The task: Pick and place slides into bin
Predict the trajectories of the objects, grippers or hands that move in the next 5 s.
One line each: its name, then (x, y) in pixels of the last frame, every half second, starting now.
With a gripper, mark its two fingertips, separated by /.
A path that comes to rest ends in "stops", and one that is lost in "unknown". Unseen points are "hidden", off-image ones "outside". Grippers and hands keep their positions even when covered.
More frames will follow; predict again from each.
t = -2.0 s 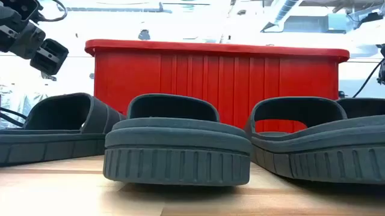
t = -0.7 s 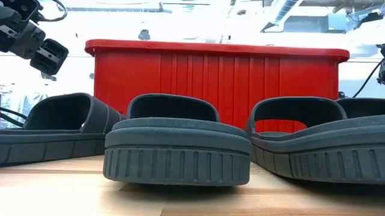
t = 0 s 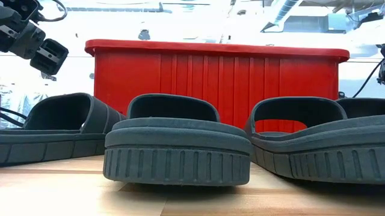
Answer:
robot's left gripper: (28, 27)/(10, 16) (28, 28)/(10, 16) (28, 27)/(10, 16) (28, 27)/(10, 16) (28, 28)/(10, 16) (28, 28)/(10, 16) (50, 33)/(37, 24) (59, 37)/(47, 28) outside outside outside

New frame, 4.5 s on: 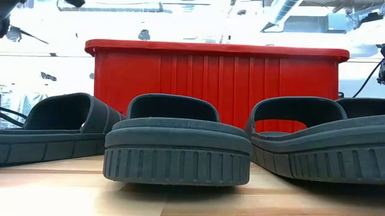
robot's left gripper: outside outside outside (24, 36)/(2, 22) outside outside outside outside outside outside outside

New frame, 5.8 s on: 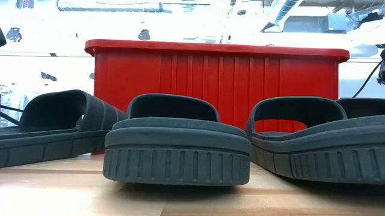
black slide sandal: (54, 130) (47, 119) (55, 96) (120, 31) hidden hidden (170, 2) (167, 27) hidden hidden hidden
black slide sandal: (177, 142) (177, 143) (230, 152) (164, 148) (137, 146) stops
robot's left gripper: outside outside outside outside outside outside outside (167, 17)/(167, 17) (163, 66)/(163, 66) (153, 99)/(153, 99) (146, 110)/(146, 110)

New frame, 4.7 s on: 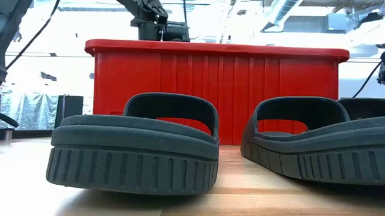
robot's left gripper: (148, 105)/(148, 105) (150, 110)/(150, 110) (153, 110)/(153, 110) (153, 110)/(153, 110) (153, 110)/(153, 110) (153, 110)/(152, 110) (153, 110)/(152, 110) (153, 110)/(152, 110) (147, 109)/(145, 108) (157, 81)/(156, 79) (161, 14)/(160, 8)

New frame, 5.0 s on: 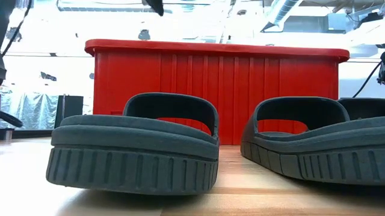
robot's left gripper: (161, 14)/(160, 8) outside outside outside outside outside outside outside outside outside outside
robot's right gripper: outside outside outside outside outside outside outside outside outside outside (355, 38)/(350, 45)

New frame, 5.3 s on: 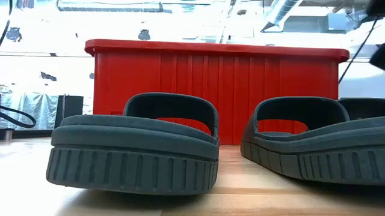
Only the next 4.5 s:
black slide sandal: (137, 146) (137, 146) (137, 146) (137, 146) (137, 146) (137, 146) (137, 146) (123, 148) (101, 151) (101, 151)
black slide sandal: (322, 142) (322, 142) (318, 143) (315, 144) (314, 145) (313, 145) (313, 145) (308, 149) (301, 155) (302, 154)
black slide sandal: (367, 127) (367, 127) (360, 128) (355, 128) (348, 129) (341, 129) (339, 128) (341, 115) (340, 79) (322, 33)
robot's right gripper: outside outside outside outside (378, 103)/(368, 112) (354, 116)/(348, 123) (345, 127)/(344, 128) (346, 107)/(346, 107) (348, 62)/(348, 62) (324, 18)/(324, 18)

